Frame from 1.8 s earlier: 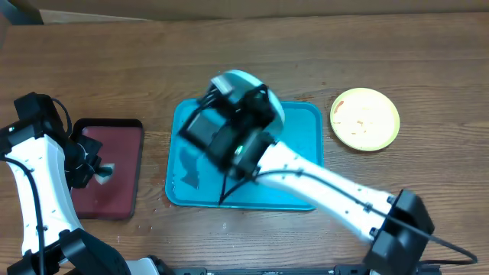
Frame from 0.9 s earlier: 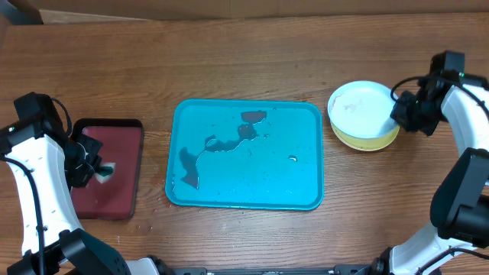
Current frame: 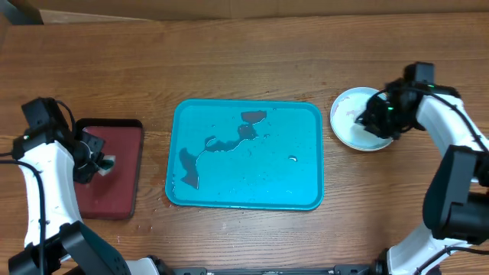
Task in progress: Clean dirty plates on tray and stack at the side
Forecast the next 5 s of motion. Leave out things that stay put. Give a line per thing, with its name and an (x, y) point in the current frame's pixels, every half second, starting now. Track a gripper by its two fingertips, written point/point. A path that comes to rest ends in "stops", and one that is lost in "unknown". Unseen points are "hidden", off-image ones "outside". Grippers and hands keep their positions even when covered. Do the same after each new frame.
green sponge: (103, 163) (112, 168) (108, 172) (108, 172) (108, 172) (108, 172) hidden hidden (108, 172) stops
robot's left gripper: (98, 162)/(98, 161) (107, 169)/(111, 162) (91, 171)/(106, 149) (102, 171)/(103, 170) (102, 189)/(111, 177) (70, 157)/(94, 119) (115, 169)/(147, 143) (125, 200)/(161, 180) stops
robot's right gripper: (352, 122)/(360, 127) (310, 129)/(317, 131) (296, 115)/(308, 116) (281, 121)/(301, 120) (275, 123)/(308, 123) (291, 128)/(327, 124) (318, 163)/(358, 154) (341, 194)/(383, 185) (338, 188)/(380, 181) (335, 211)/(375, 203) (335, 219)/(375, 211)

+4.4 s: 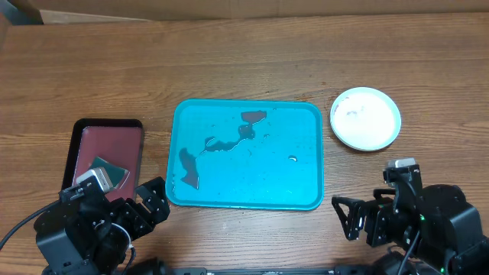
robot's right gripper: (334, 202)/(373, 193) (336, 219)/(375, 211) (360, 203)/(402, 199) (368, 195)/(413, 192) (364, 196)/(407, 191) (350, 171)/(395, 155) (345, 159)/(389, 144) (355, 156)/(396, 152) (359, 155)/(401, 153) stops

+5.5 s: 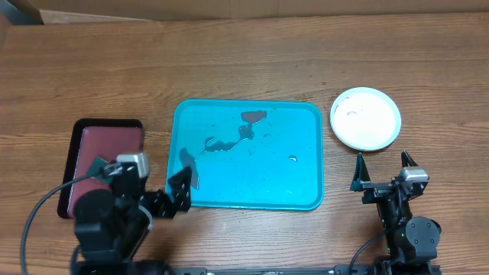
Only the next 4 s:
robot's left gripper: (149, 169)/(187, 168) (157, 153)/(195, 160) (130, 165)/(168, 159) (122, 166)/(163, 160) (124, 165)/(165, 160) stops

